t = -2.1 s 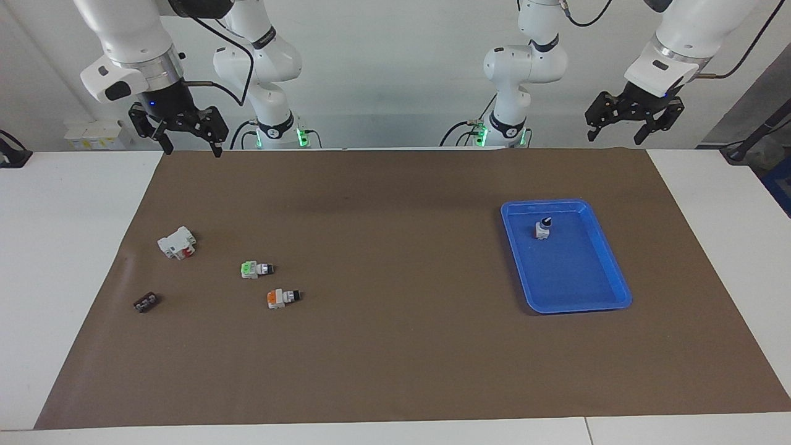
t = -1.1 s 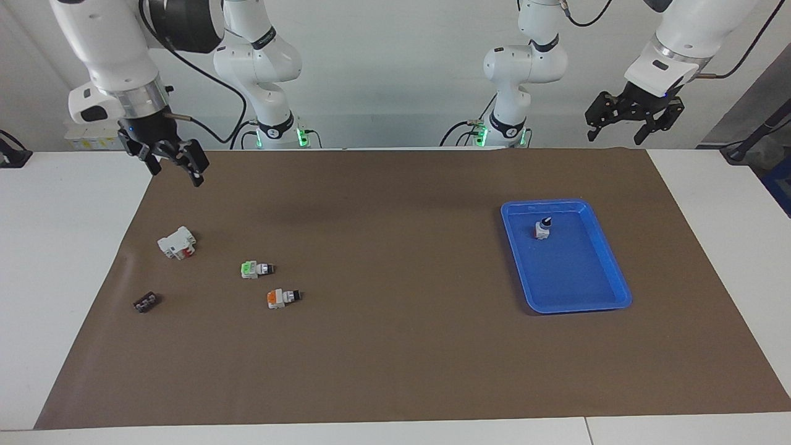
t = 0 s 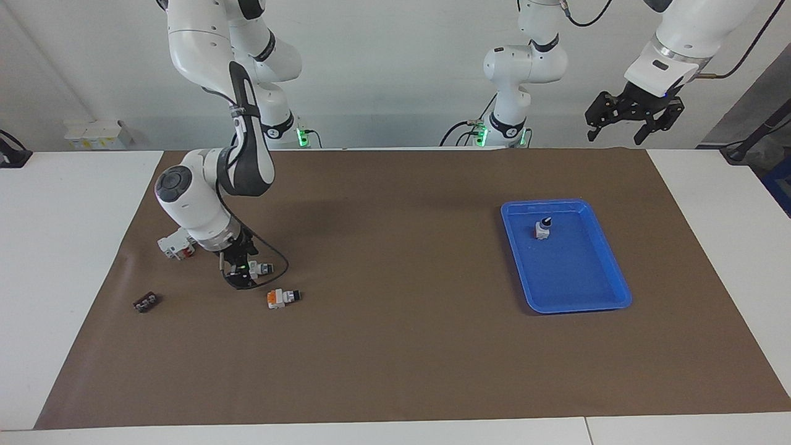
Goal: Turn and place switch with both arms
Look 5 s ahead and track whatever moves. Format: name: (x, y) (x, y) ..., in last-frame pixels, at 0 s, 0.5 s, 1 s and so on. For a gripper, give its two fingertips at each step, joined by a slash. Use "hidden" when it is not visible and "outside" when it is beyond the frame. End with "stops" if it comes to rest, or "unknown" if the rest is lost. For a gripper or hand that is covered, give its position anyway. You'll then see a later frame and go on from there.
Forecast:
green and white switch: (257, 268) (257, 268) (259, 268) (286, 225) (351, 181) (431, 144) (441, 140) stops
robot's left gripper: (594, 137)/(637, 140) (594, 137)/(637, 140) (592, 137)/(636, 140) (587, 133)/(627, 137) (549, 127)/(575, 133) (490, 126)/(508, 125) (466, 136)/(475, 128) (449, 135)/(454, 131) (453, 131)/(458, 127) stops
robot's right gripper: (254, 256)/(253, 286) (255, 259)/(252, 288) (255, 269)/(254, 282) (275, 232)/(275, 246) (363, 170)/(364, 184) (434, 145)/(436, 158) (440, 143)/(442, 156) stops

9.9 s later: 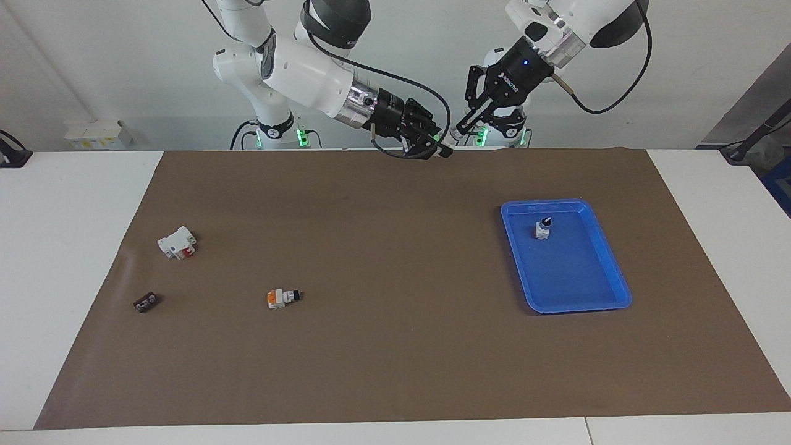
green and white switch: (451, 138) (468, 145) (493, 157) (528, 179) (546, 208) (556, 236) (552, 248) (541, 245) (532, 237) stops
robot's left gripper: (462, 126)/(466, 129) (482, 127)/(486, 131) (506, 140)/(510, 143) (539, 162)/(543, 165) (564, 193)/(568, 195) (564, 225)/(568, 226) (559, 237)/(563, 239) (548, 234)/(565, 242) (539, 213)/(575, 226) (558, 182)/(597, 189) (588, 162)/(633, 167)
robot's right gripper: (449, 139)/(451, 153) (440, 136)/(443, 156) (421, 126)/(428, 153) (368, 162)/(382, 182) (269, 196)/(296, 209) (171, 197)/(211, 204) (166, 160)/(210, 165) (171, 140)/(216, 144) stops

